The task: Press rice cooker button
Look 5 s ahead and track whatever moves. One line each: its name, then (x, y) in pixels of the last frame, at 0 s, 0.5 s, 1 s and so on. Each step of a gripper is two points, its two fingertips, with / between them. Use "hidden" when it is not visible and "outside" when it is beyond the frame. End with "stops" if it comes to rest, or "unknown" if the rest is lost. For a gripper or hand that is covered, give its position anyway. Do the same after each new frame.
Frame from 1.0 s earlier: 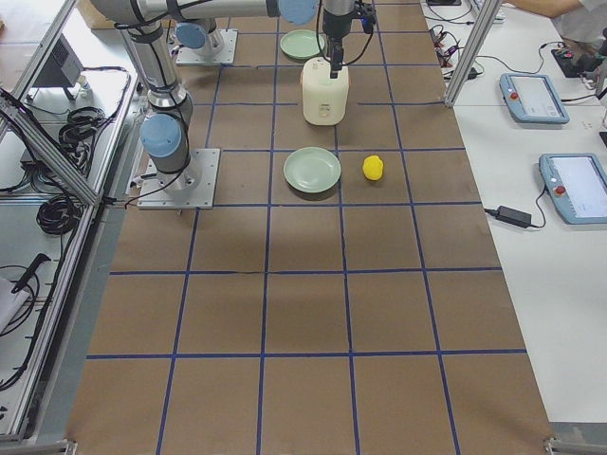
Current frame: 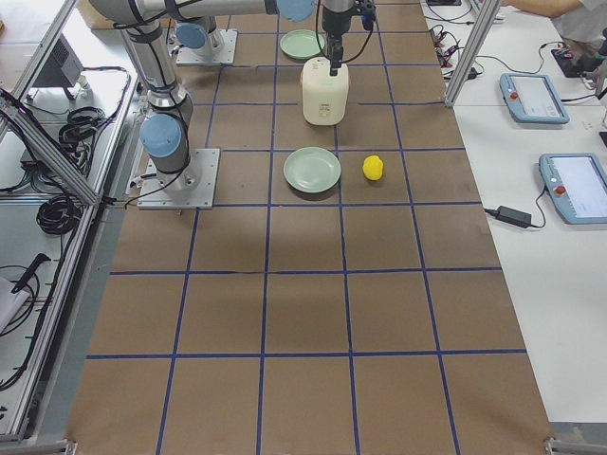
black robot gripper: (334, 76)/(334, 74) (329, 67)/(330, 65) (325, 58)/(326, 56) (323, 53)/(324, 51) (327, 59)/(328, 57) (328, 66)/(328, 65) (328, 74)/(328, 72) (329, 79)/(329, 77) stops

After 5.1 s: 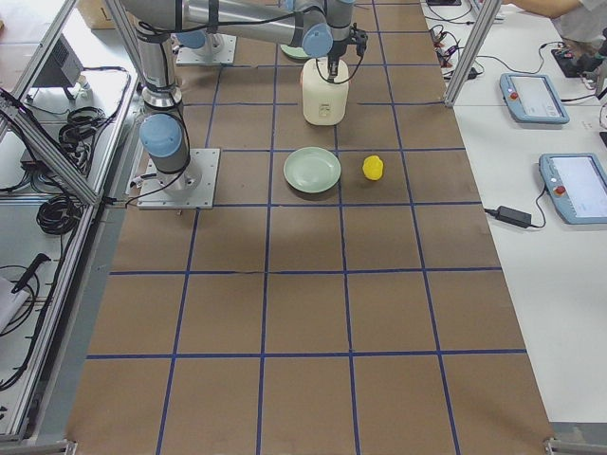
cream rice cooker: (325, 91) (325, 91) (325, 91) (325, 91) (324, 91) (325, 85) (325, 78) stops
black robot gripper: (331, 82)/(331, 81) (331, 83)/(331, 81) (331, 83)/(331, 81) (330, 83)/(330, 82) (328, 83)/(328, 82) (332, 75)/(332, 73) (337, 64)/(337, 62) (342, 59)/(342, 57) (346, 63)/(346, 62) (349, 67)/(349, 66) (351, 71)/(351, 69)

